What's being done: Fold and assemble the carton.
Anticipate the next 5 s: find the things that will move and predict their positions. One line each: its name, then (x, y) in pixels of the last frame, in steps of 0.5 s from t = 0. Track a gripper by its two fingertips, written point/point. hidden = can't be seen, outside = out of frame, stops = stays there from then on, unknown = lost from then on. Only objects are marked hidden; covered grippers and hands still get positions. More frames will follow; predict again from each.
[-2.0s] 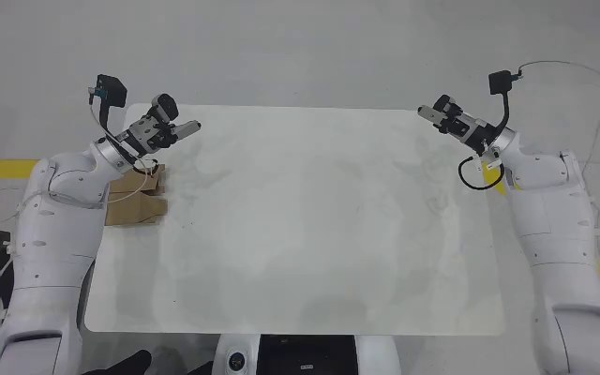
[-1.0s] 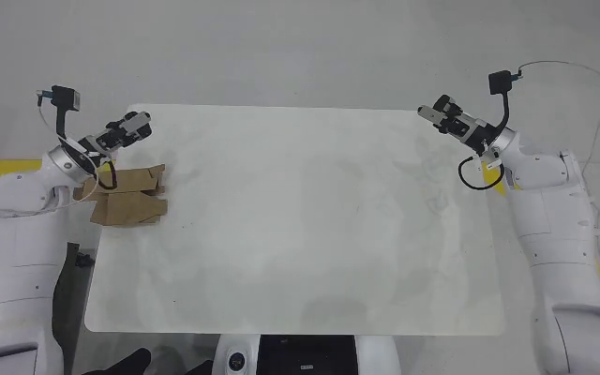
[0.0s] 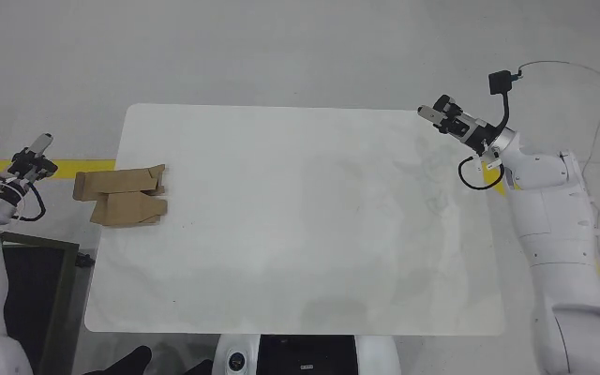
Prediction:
brown cardboard carton: (123, 195) (123, 195) (127, 194) (129, 175) (129, 143) (128, 112) (220, 141) (257, 166) (266, 182) (276, 199) (279, 201)
robot's left gripper: (45, 162)/(45, 135) (68, 194)/(71, 165) (95, 189)/(93, 168) (88, 168)/(88, 168) (53, 131)/(53, 131) (86, 83)/(85, 83) (189, 104)/(189, 104) (237, 125)/(237, 124) (260, 137)/(260, 137) (273, 155)/(273, 155) (278, 157)/(278, 157)
robot's right gripper: (420, 111)/(431, 102) (420, 111)/(431, 102) (420, 111)/(431, 102) (420, 111)/(431, 102) (420, 111)/(431, 102) (420, 111)/(431, 102) (420, 111)/(431, 102) (420, 111)/(431, 103) (368, 139)/(370, 135) (327, 167)/(325, 169) (305, 188)/(304, 188)

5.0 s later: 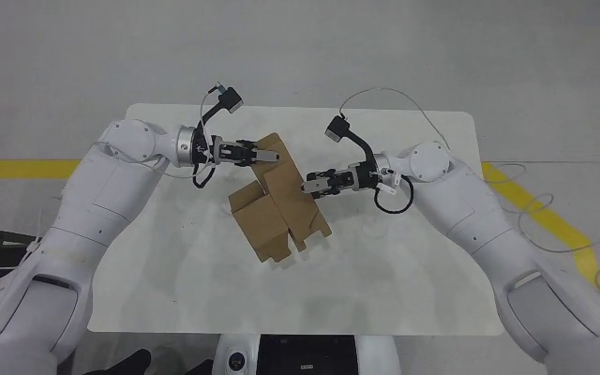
brown cardboard carton: (279, 201) (279, 201) (282, 207) (285, 213) (284, 213) (285, 201) (295, 167) (306, 156) (310, 155) (308, 154) (298, 168)
robot's left gripper: (278, 157)/(278, 157) (278, 157)/(278, 157) (284, 164)/(284, 164) (287, 168)/(287, 168) (286, 169)/(287, 169) (269, 150)/(263, 145) (254, 143)/(244, 129) (270, 161)/(262, 148) (285, 170)/(281, 161) (287, 169)/(287, 169) (269, 172)/(269, 172)
robot's right gripper: (305, 188)/(304, 188) (305, 188)/(304, 188) (303, 190)/(302, 190) (292, 205)/(292, 200) (285, 206)/(285, 205) (288, 194)/(288, 194) (304, 156)/(304, 156) (319, 146)/(319, 146) (320, 146)/(320, 146) (322, 145)/(321, 147) (346, 155)/(338, 165)

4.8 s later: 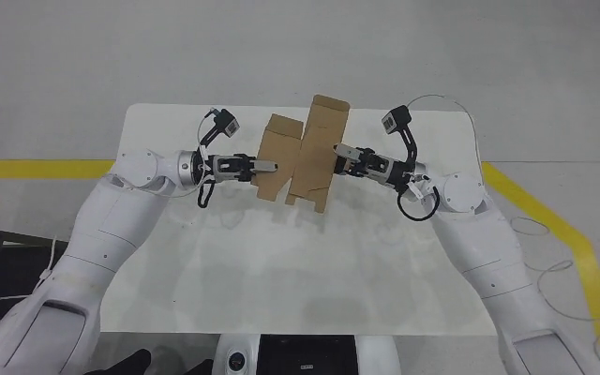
brown cardboard carton: (302, 156) (292, 186) (292, 219) (294, 232) (291, 230) (288, 228) (289, 223) (301, 206) (312, 189) stops
robot's left gripper: (277, 166)/(277, 166) (266, 187)/(266, 187) (267, 215)/(267, 215) (268, 225)/(268, 225) (266, 224)/(266, 224) (265, 221)/(265, 221) (263, 213)/(264, 212) (254, 173)/(243, 149) (267, 169)/(254, 140) (276, 181)/(260, 148) (272, 177)/(251, 142)
robot's right gripper: (337, 147)/(331, 158) (355, 158)/(350, 168) (356, 169)/(354, 175) (343, 187)/(338, 189) (330, 203)/(325, 204) (320, 210)/(319, 210) (320, 206)/(320, 206) (330, 174)/(330, 174) (342, 177)/(342, 177) (348, 184)/(348, 184) (341, 185)/(341, 186)

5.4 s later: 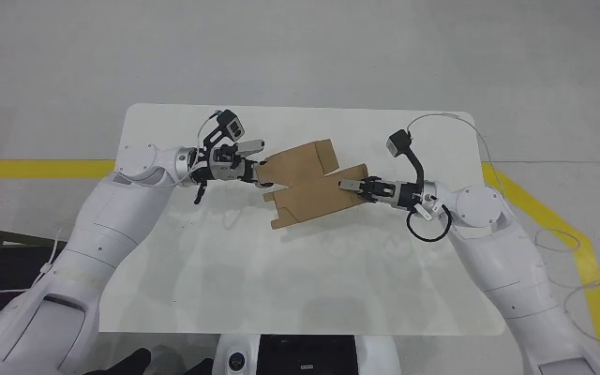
brown cardboard carton: (310, 185) (310, 185) (311, 184) (311, 184) (310, 184) (308, 181) (303, 181) (295, 196) (297, 203) stops
robot's left gripper: (275, 176)/(260, 142) (280, 171)/(276, 158) (277, 174)/(278, 164) (275, 170)/(274, 157) (278, 173)/(278, 162) (279, 170)/(279, 170) (273, 163)/(273, 163) (279, 182)/(279, 182) (281, 190)/(281, 189) stops
robot's right gripper: (338, 184)/(338, 184) (337, 184)/(337, 184) (337, 184)/(337, 184) (339, 182)/(339, 182) (337, 183)/(337, 183) (336, 183)/(336, 183) (356, 170)/(360, 177) (356, 182)/(341, 181) (350, 182)/(328, 184) (340, 184)/(317, 188) (343, 176)/(313, 186)

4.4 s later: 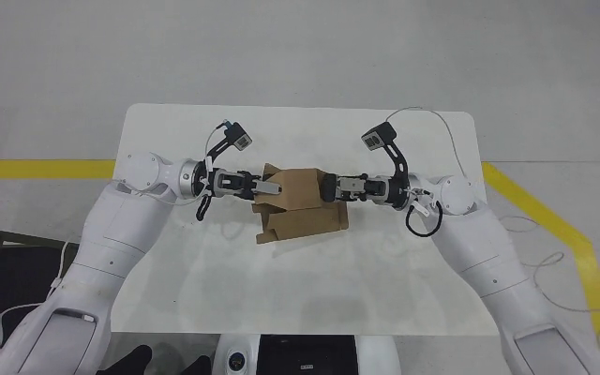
brown cardboard carton: (298, 203) (300, 203) (302, 202) (303, 199) (304, 199) (304, 201) (299, 201) (294, 201) (299, 199) (306, 205) (307, 213)
robot's left gripper: (281, 189)/(281, 189) (281, 189)/(281, 189) (279, 190)/(279, 190) (280, 191)/(280, 191) (281, 192)/(281, 192) (280, 194)/(277, 190) (276, 196)/(250, 175) (278, 200)/(251, 177) (276, 189)/(249, 166) (270, 185)/(249, 162) (279, 191)/(258, 168)
robot's right gripper: (342, 184)/(319, 187) (344, 177)/(313, 187) (336, 176)/(312, 187) (318, 177)/(305, 186) (304, 187)/(301, 191) (301, 190)/(301, 191) (296, 186)/(296, 186) (285, 190)/(285, 190) (286, 188)/(286, 188) (300, 196)/(300, 196) (295, 214)/(295, 214)

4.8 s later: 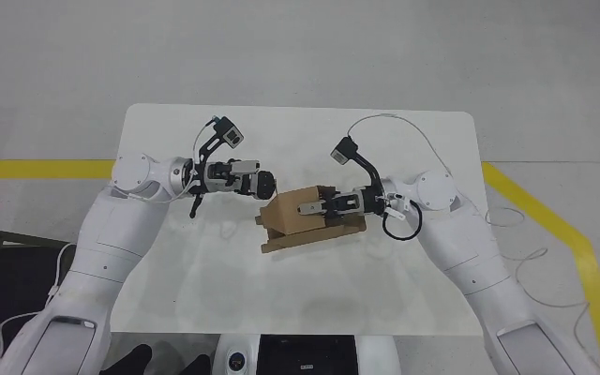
brown cardboard carton: (306, 217) (308, 206) (310, 194) (307, 184) (300, 176) (303, 172) (313, 172) (319, 172) (322, 172) (319, 174) (314, 177)
robot's left gripper: (274, 187)/(255, 164) (282, 197)/(263, 173) (276, 185)/(258, 165) (282, 199)/(266, 181) (287, 211)/(271, 193) (286, 206)/(268, 188) (279, 200)/(257, 180) (252, 176)/(239, 156) (266, 188)/(269, 175) (273, 191)/(281, 183) (275, 191)/(281, 181)
robot's right gripper: (298, 210)/(298, 210) (293, 214)/(293, 214) (306, 184)/(306, 184) (309, 166)/(309, 166) (301, 162)/(301, 162) (290, 165)/(290, 165) (305, 158)/(305, 158) (325, 166)/(325, 166) (326, 164)/(326, 164) (317, 162)/(317, 162) (309, 170)/(308, 170)

